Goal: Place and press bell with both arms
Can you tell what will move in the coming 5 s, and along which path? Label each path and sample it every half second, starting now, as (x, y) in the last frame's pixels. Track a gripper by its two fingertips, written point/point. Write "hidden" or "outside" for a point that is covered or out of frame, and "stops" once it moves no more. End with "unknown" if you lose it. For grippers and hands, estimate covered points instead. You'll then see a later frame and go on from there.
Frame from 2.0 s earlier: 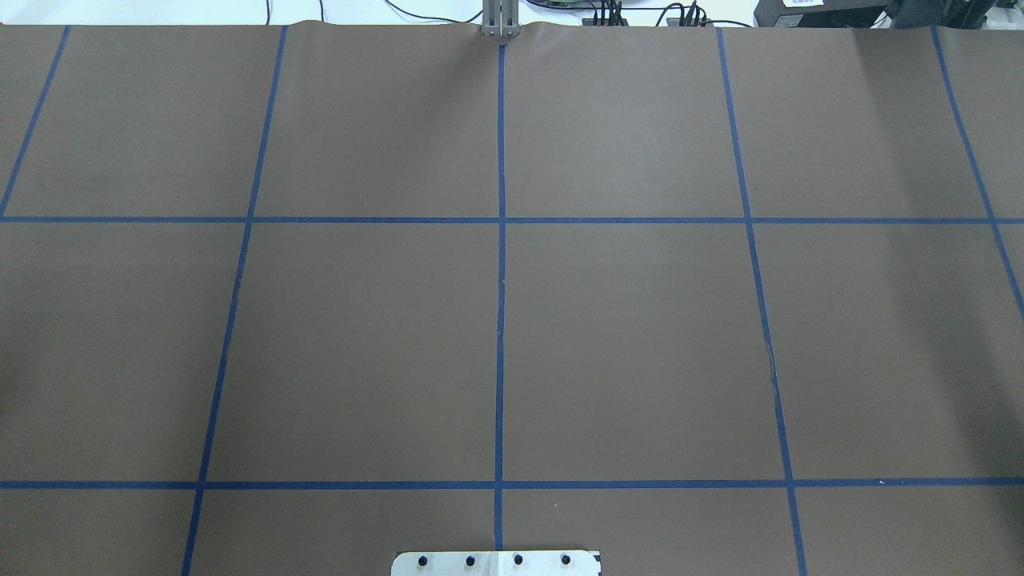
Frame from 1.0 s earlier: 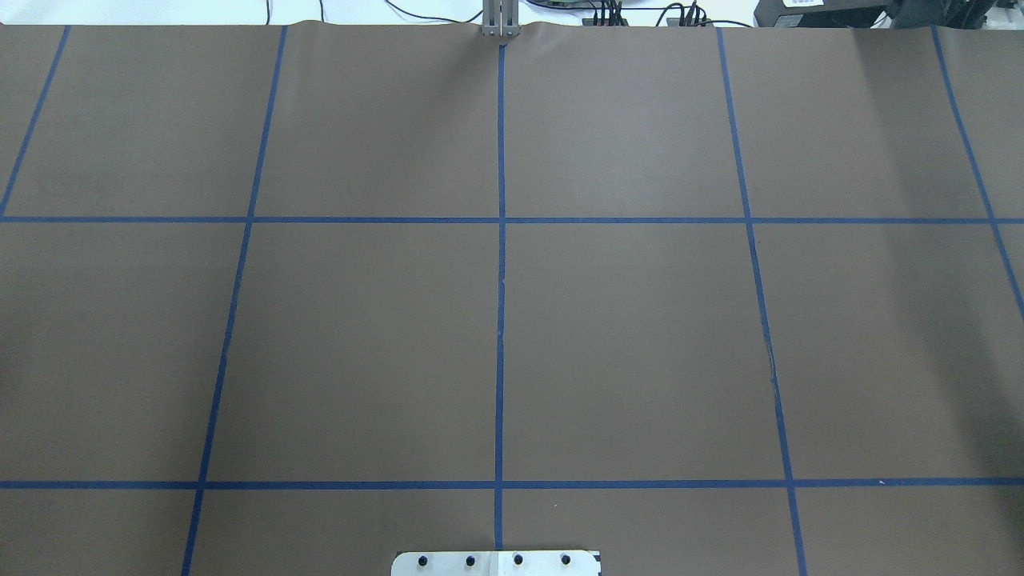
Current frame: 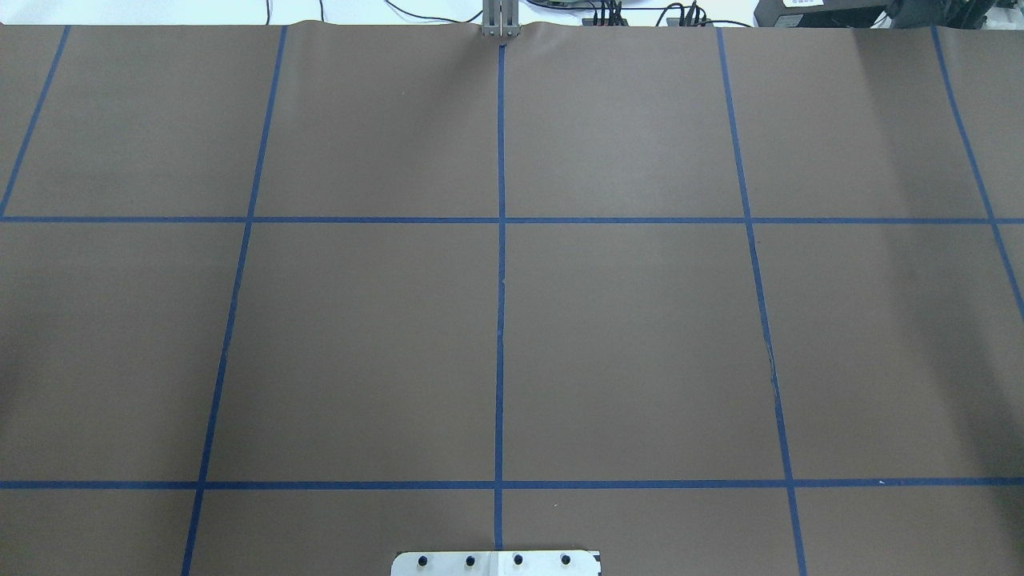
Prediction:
light blue bell: hidden hidden (10, 394) (134, 351) (297, 298) (440, 291) (512, 289) (517, 288) (508, 295) stops
robot's left gripper: outside outside outside/(5, 414) (115, 335)/(145, 326) (284, 304)/(319, 291) (431, 299)/(472, 287) (494, 297)/(536, 287) (497, 296)/(537, 286) (489, 302)/(528, 293) stops

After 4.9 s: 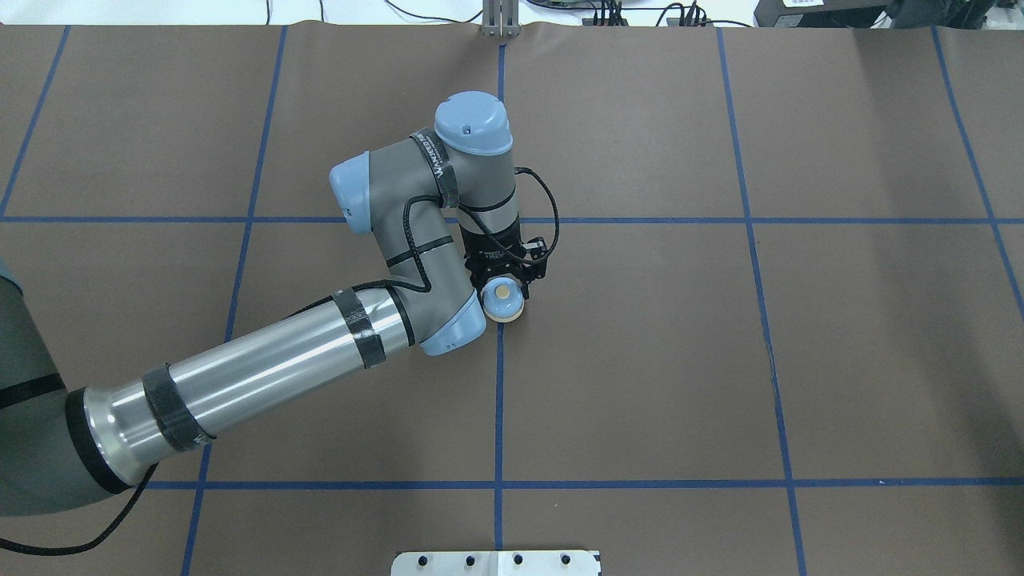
robot's left gripper: (483, 306)/(523, 297) (479, 303)/(530, 292) (449, 271)/(502, 257) (337, 270)/(393, 257) (235, 282)/(292, 276) (191, 293)/(250, 289) (189, 293)/(248, 289) (189, 293)/(248, 289) (189, 292)/(248, 289) (186, 290)/(246, 286) (142, 290)/(202, 288)
robot's right gripper: outside outside (948, 221)/(1006, 226) (724, 233)/(767, 241) (563, 279)/(563, 279) (503, 287)/(503, 287) (505, 294)/(505, 294) (507, 301)/(507, 301) (506, 301)/(506, 301) (592, 282)/(592, 282) (747, 266)/(747, 266)

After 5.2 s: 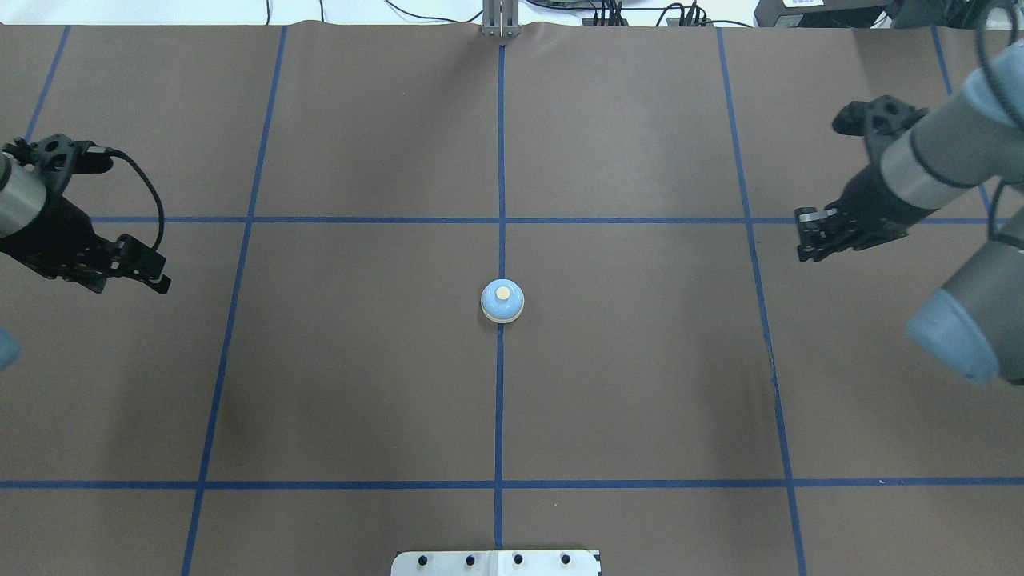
robot's left gripper: (102, 287)/(161, 289) outside/(5, 294) outside outside outside outside outside outside outside outside outside
robot's right gripper: (814, 256)/(821, 256) (986, 258)/outside outside outside outside outside outside outside outside outside outside

